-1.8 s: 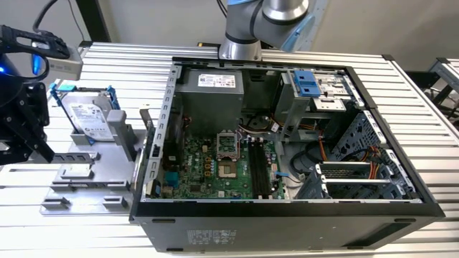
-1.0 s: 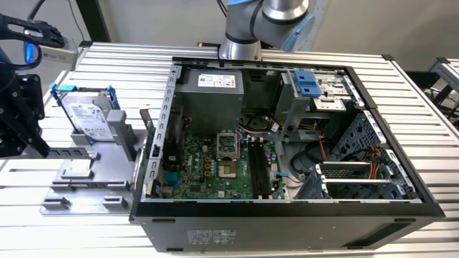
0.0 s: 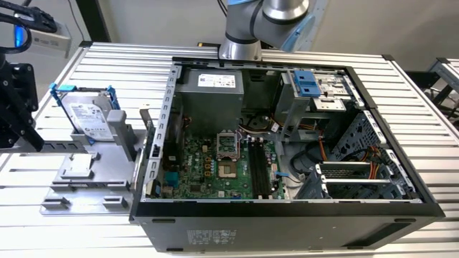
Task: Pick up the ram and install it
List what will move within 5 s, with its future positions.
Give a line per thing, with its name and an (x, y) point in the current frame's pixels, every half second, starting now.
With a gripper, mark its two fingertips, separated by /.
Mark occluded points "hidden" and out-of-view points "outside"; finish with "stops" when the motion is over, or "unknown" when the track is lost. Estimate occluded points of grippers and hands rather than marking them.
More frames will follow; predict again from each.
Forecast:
RAM stick: (39, 147) (35, 143) (33, 141) (34, 140) (41, 140) (51, 139) (65, 138) (81, 138) (98, 138) (115, 138) (129, 138)
gripper: (34, 145)/(34, 145) (31, 141)/(31, 141) (28, 138)/(28, 138) (28, 138)/(28, 138) (34, 138)/(34, 138) (51, 137)/(51, 137) (67, 136)/(67, 136) (84, 136)/(84, 136) (101, 136)/(101, 136) (117, 136)/(117, 136) (134, 136)/(134, 136)

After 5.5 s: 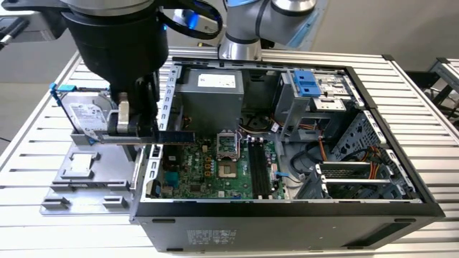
RAM stick: (146, 138) (163, 137) (179, 137) (195, 137) (211, 137) (227, 137) (242, 137) (257, 137) (267, 137) (274, 137) (280, 137)
gripper: (151, 136)/(151, 136) (168, 137)/(168, 137) (184, 137)/(184, 137) (200, 137)/(200, 137) (216, 137)/(216, 137) (231, 137)/(231, 137) (245, 137)/(245, 137) (259, 137)/(259, 137) (272, 138)/(272, 138) (281, 137)/(281, 137) (281, 137)/(281, 137)

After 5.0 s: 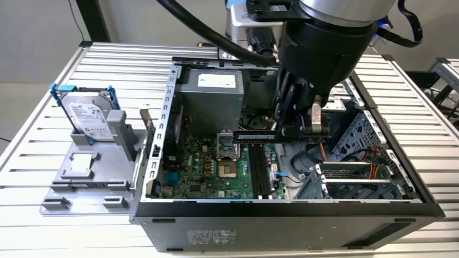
RAM stick: (280, 137) (277, 127) (273, 117) (271, 108) (270, 100) (272, 95) (273, 92) stops
gripper: (281, 137)/(281, 137) (278, 128)/(278, 128) (275, 118)/(275, 118) (272, 109)/(272, 109) (271, 100)/(271, 100) (274, 97)/(274, 97) (275, 91)/(275, 91) stops

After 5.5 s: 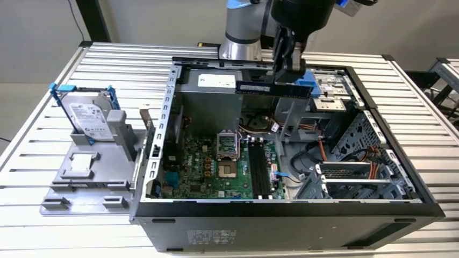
RAM stick: (274, 90) (274, 90) (275, 91) (275, 91) (276, 92) (276, 93) (277, 93) (277, 95) (278, 96) (279, 98) (279, 100)
gripper: (275, 90)/(275, 90) (275, 91)/(275, 91) (275, 91)/(275, 91) (276, 92)/(276, 92) (276, 93)/(276, 93) (276, 94)/(276, 94) (277, 95)/(277, 95) (277, 96)/(277, 96) (278, 97)/(278, 97) stops

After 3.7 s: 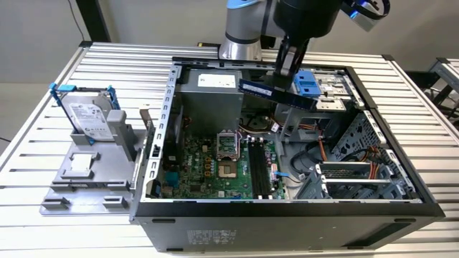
RAM stick: (278, 95) (278, 97) (279, 99) (279, 101) (280, 102) (281, 106) (282, 109) (283, 111) (283, 114) stops
gripper: (277, 96)/(277, 96) (278, 98)/(278, 98) (278, 99)/(278, 99) (279, 101)/(279, 101) (279, 103)/(279, 103) (280, 106)/(280, 106) (281, 109)/(281, 109) (282, 112)/(282, 112) (283, 115)/(283, 115) stops

